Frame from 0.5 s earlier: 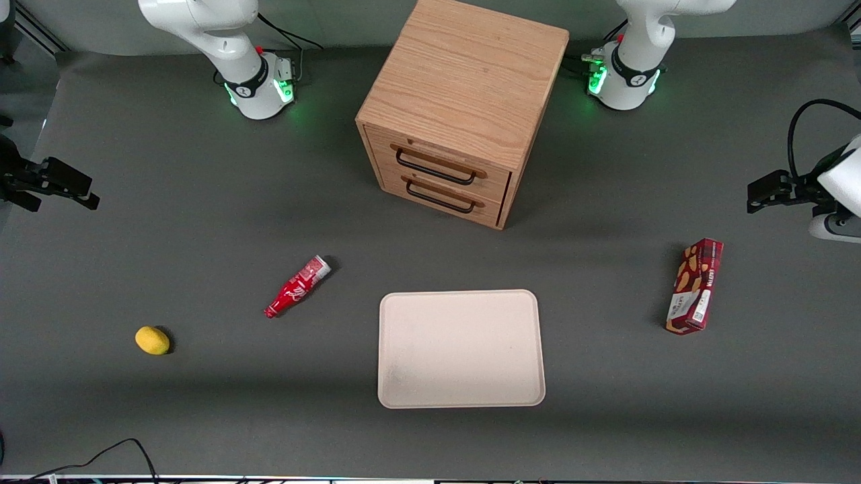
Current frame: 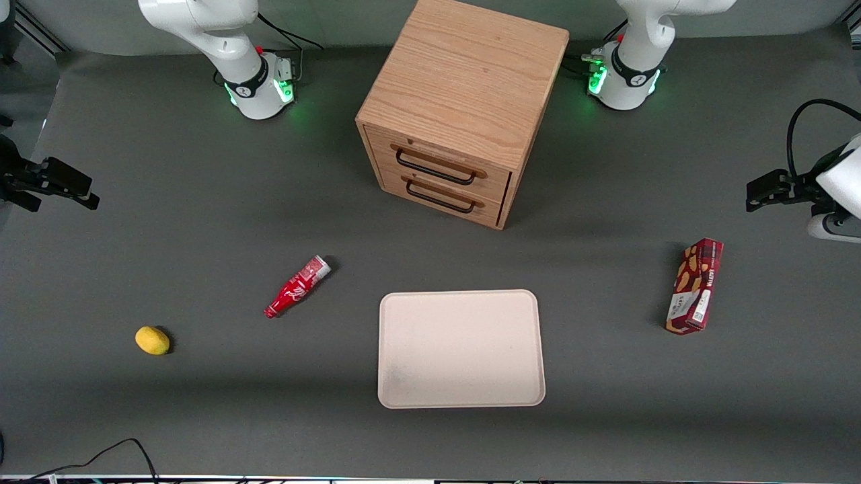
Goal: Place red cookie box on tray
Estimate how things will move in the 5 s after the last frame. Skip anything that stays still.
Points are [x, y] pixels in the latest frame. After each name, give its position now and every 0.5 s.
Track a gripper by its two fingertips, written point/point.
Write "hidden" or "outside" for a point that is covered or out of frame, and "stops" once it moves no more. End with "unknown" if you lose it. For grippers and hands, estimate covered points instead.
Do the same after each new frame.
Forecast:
red cookie box: [694, 286] [694, 286] [694, 286] [694, 286] [694, 286] [694, 286] [694, 286] [695, 286] [698, 286] [701, 286] [736, 256]
gripper: [749, 207]/[809, 213] [744, 206]/[803, 213] [733, 215]/[788, 221] [701, 242]/[749, 249] [703, 262]/[748, 277] [693, 279]/[734, 293] [685, 285]/[724, 297] [686, 286]/[722, 298] [696, 292]/[707, 295] [703, 294]/[705, 295] [742, 261]/[745, 262]

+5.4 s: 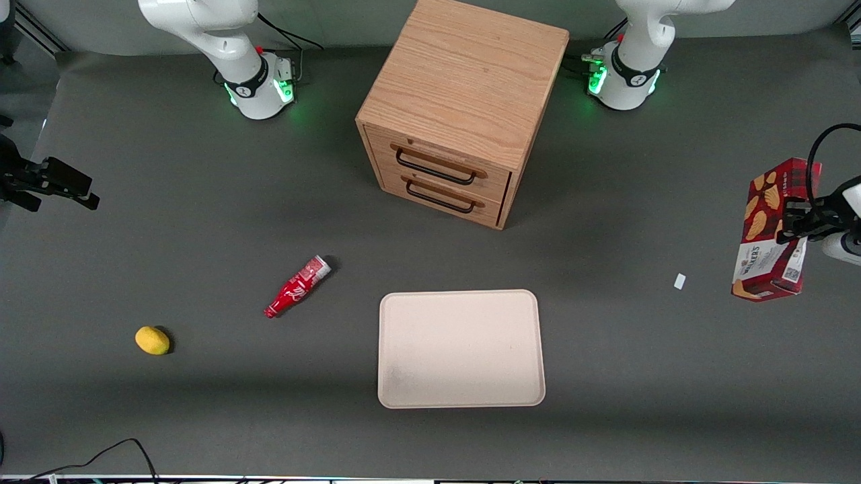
red cookie box: [776, 230] [694, 257] [610, 297] [537, 332] [516, 337] stops
gripper: [779, 240]/[782, 241] [700, 266]/[704, 267] [575, 321]/[578, 321] [540, 342]/[543, 341] [517, 344]/[520, 344] [512, 350]/[517, 350] [497, 351]/[532, 350] [496, 348]/[536, 346] [554, 319]/[603, 320] [673, 256]/[728, 259] [752, 224]/[810, 231]

